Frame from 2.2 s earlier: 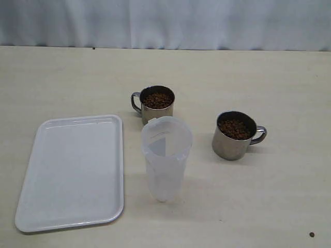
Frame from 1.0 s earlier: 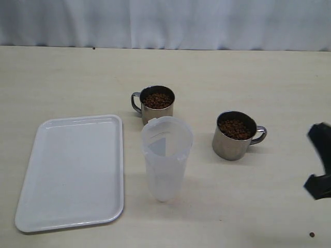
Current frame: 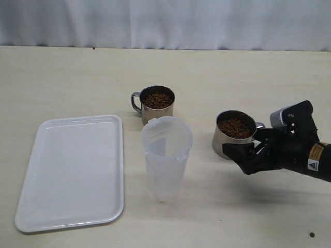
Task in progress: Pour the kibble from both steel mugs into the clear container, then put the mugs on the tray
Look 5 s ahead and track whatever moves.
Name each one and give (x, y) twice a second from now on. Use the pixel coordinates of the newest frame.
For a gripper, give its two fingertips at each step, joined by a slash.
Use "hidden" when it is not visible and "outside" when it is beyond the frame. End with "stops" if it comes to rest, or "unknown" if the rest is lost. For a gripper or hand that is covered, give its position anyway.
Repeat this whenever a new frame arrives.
steel mug: (235, 135) (234, 134) (233, 133) (231, 132) (251, 110) (260, 97) (254, 97) (248, 97) (256, 101) (237, 103) (223, 97)
right gripper: (223, 148)/(253, 133) (219, 145)/(249, 130) (215, 142)/(245, 126) (212, 138)/(241, 122) (228, 118)/(259, 103) (235, 105)/(268, 91) (229, 105)/(262, 91) (224, 104)/(257, 91) (231, 106)/(265, 94) (215, 118)/(246, 94) (207, 117)/(231, 85)

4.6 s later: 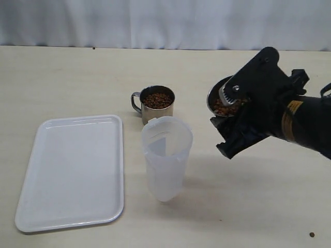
steel mug: (232, 103) (221, 95) (211, 87) (203, 80) (200, 81) (193, 79) (192, 80) (191, 81) (187, 81) (185, 80) (185, 79)
right gripper: (211, 120)/(241, 95) (206, 117)/(229, 83) (200, 113)/(218, 71) (196, 110)/(209, 61) (195, 110)/(205, 61) (190, 108)/(196, 58) (193, 109)/(190, 58) (194, 108)/(185, 59) (193, 108)/(180, 61) (193, 107)/(174, 61) (195, 104)/(169, 62)

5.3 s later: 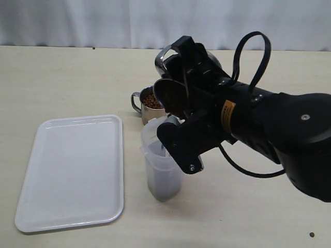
steel mug: (185, 79) (184, 79) (182, 80) (179, 83) (176, 84) (179, 81) (178, 78) (176, 78) (171, 86) (163, 96) (164, 105)
right gripper: (197, 103)/(167, 63) (197, 103)/(165, 63) (197, 102)/(162, 66) (196, 102)/(157, 69) (195, 101)/(152, 71) (198, 98)/(153, 70) (199, 94)/(152, 68) (198, 92)/(149, 67) (194, 98)/(144, 72) (189, 107)/(135, 83) (191, 113)/(136, 91)

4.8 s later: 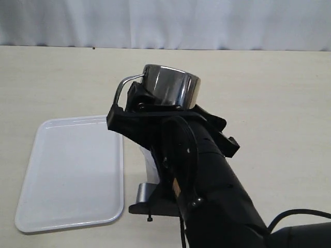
steel mug: (163, 100) (165, 111) (220, 36) (222, 75) (225, 114) (226, 121) stops
right gripper: (190, 110)/(136, 87) (192, 119)/(136, 97) (220, 70)/(232, 6) (213, 97)/(233, 55) (207, 125)/(235, 103) (213, 126)/(241, 104) (275, 128)/(266, 113) (312, 207)/(317, 141) outside outside outside

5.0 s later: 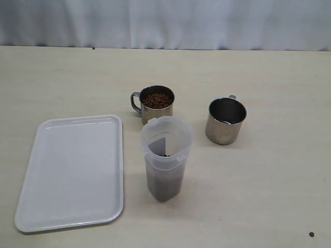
left gripper: outside outside outside outside (14, 163)/(1, 115) (87, 125)/(67, 97) (120, 121)/(100, 96) (117, 99)/(105, 79) (108, 74)/(104, 67) (116, 105)/(113, 101) (136, 117)/(128, 100)

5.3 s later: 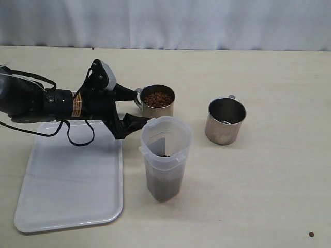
steel mug: (157, 105) (157, 105) (157, 105) (154, 101) (108, 57) (128, 61) (129, 77) (123, 94) (133, 91) (143, 88) (148, 87)
left gripper: (151, 121)/(137, 95) (156, 116)/(139, 90) (164, 114)/(148, 89) (168, 115)/(149, 87) (124, 76)/(103, 48) (142, 86)/(119, 44) (141, 105)/(119, 53) (134, 124)/(115, 66) (141, 121)/(126, 64) (149, 119)/(137, 62) (154, 118)/(144, 61)

